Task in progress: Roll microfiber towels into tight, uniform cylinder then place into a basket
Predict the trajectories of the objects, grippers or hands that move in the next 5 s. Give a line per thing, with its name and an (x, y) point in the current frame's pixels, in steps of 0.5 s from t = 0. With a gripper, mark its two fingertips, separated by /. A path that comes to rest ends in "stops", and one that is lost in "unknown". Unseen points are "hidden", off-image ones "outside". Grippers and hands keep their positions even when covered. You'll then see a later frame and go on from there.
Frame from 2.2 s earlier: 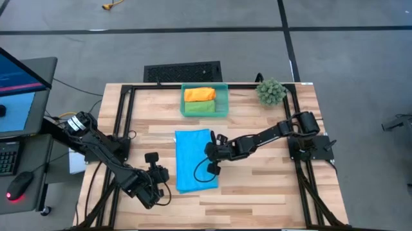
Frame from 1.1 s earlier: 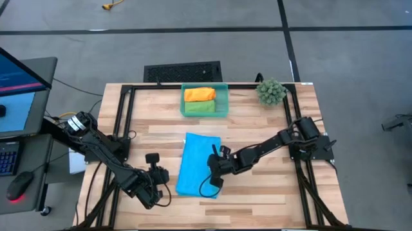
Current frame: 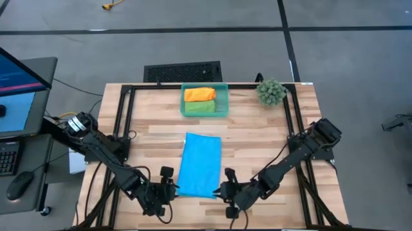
blue microfiber towel: (200, 165) (200, 165) (200, 165) (200, 165) (200, 166) (200, 167) (201, 172) (203, 185) (205, 182) (206, 178) (206, 177)
robot's left gripper: (181, 188)/(179, 195) (182, 194)/(179, 201) (183, 195)/(180, 201) (183, 193)/(181, 199) (183, 189)/(181, 195) (182, 191)/(182, 192) (183, 198)/(183, 198) (181, 203)/(181, 203) (187, 185)/(187, 185) (192, 165)/(192, 165) (192, 162)/(192, 162)
robot's right gripper: (213, 195)/(213, 192) (210, 205)/(207, 194) (212, 208)/(209, 197) (211, 204)/(209, 194) (212, 200)/(211, 191) (213, 198)/(212, 191) (211, 202)/(211, 200) (210, 216)/(210, 215) (215, 202)/(215, 201) (220, 180)/(220, 179) (222, 177)/(222, 177)

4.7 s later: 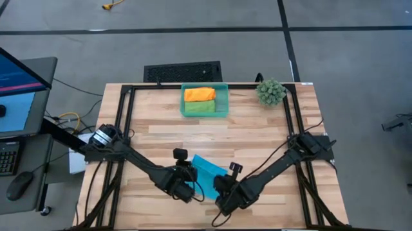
blue microfiber towel: (206, 177) (207, 177) (207, 177) (207, 177) (207, 177) (207, 177) (207, 178) (204, 186) (203, 188) (205, 183) (205, 184)
robot's left gripper: (190, 162)/(190, 162) (192, 163)/(192, 163) (190, 158)/(190, 165) (187, 171)/(187, 178) (189, 181)/(187, 188) (187, 178)/(185, 184) (185, 181)/(184, 184) (181, 193)/(181, 193) (179, 201)/(179, 201) (179, 192)/(179, 192) (179, 189)/(179, 189)
robot's right gripper: (220, 179)/(221, 179) (223, 176)/(224, 175) (224, 177)/(227, 170) (224, 182)/(226, 176) (219, 200)/(220, 193) (216, 202)/(216, 192) (217, 201)/(218, 194) (217, 203)/(218, 202) (218, 209)/(218, 208) (219, 204)/(219, 204) (220, 201)/(220, 201)

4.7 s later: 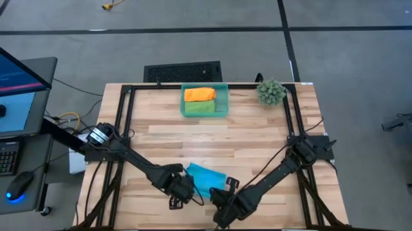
blue microfiber towel: (205, 182) (204, 186) (203, 191) (202, 196) (202, 191) (203, 186) (205, 181) (207, 177) (209, 174) stops
robot's left gripper: (179, 189)/(179, 189) (179, 188)/(179, 188) (179, 188)/(179, 188) (173, 202)/(173, 202) (177, 201)/(177, 201) (178, 198)/(178, 198) (183, 188)/(183, 188) (183, 184)/(183, 184) (185, 182)/(185, 182) (186, 182)/(186, 182) (187, 177)/(188, 180)
robot's right gripper: (220, 200)/(220, 200) (221, 202)/(221, 201) (220, 205)/(220, 204) (216, 218)/(216, 218) (221, 215)/(221, 215) (222, 208)/(222, 208) (226, 197)/(226, 196) (221, 194)/(221, 193) (223, 193)/(223, 192) (225, 190)/(225, 189) (226, 189)/(226, 189)

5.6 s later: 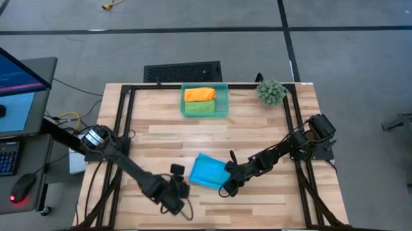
robot's left gripper: (185, 180)/(184, 185) (195, 184)/(194, 189) (198, 175)/(197, 180) stops
robot's right gripper: (225, 189)/(226, 189) (225, 190)/(226, 190) (226, 190)/(226, 190) (226, 191)/(227, 190) (225, 189)/(226, 188) (231, 182)/(231, 181) (227, 192)/(225, 184) (225, 202)/(222, 193) (225, 199)/(223, 191) (224, 192)/(223, 185) (227, 185)/(228, 180)

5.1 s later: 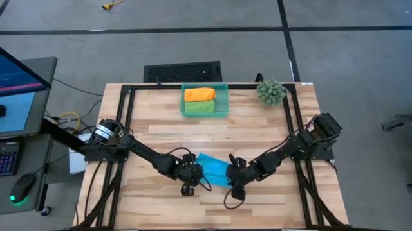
robot's left gripper: (195, 176)/(195, 180) (195, 175)/(195, 180) (196, 175)/(195, 183) (196, 173)/(195, 181) (200, 171)/(198, 178) (199, 167)/(198, 174) (195, 168)/(193, 175) (189, 166)/(188, 172) (197, 175)/(195, 182) (198, 174)/(195, 180) (197, 172)/(196, 178)

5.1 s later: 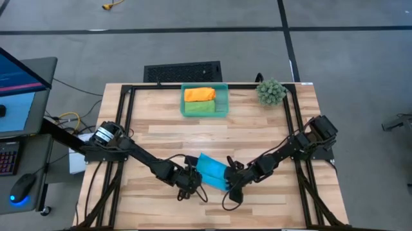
blue microfiber towel: (212, 173) (214, 173) (213, 175) (212, 178) (210, 180) (210, 179) (208, 178) (206, 177) stops
robot's left gripper: (197, 173)/(196, 177) (196, 176)/(196, 177) (193, 182)/(193, 182) (191, 186)/(191, 186) (190, 188)/(190, 188) (190, 188)/(190, 188) (190, 189)/(190, 189) (189, 189)/(189, 189) (189, 189)/(189, 189) (187, 188)/(187, 189) (188, 185)/(187, 191)
robot's right gripper: (227, 190)/(228, 184) (227, 193)/(227, 185) (227, 197)/(225, 190) (227, 206)/(224, 198) (226, 200)/(221, 189) (226, 200)/(221, 190) (223, 198)/(220, 187) (222, 190)/(220, 180) (221, 181)/(221, 178) (219, 183)/(219, 182) (220, 188)/(220, 188)

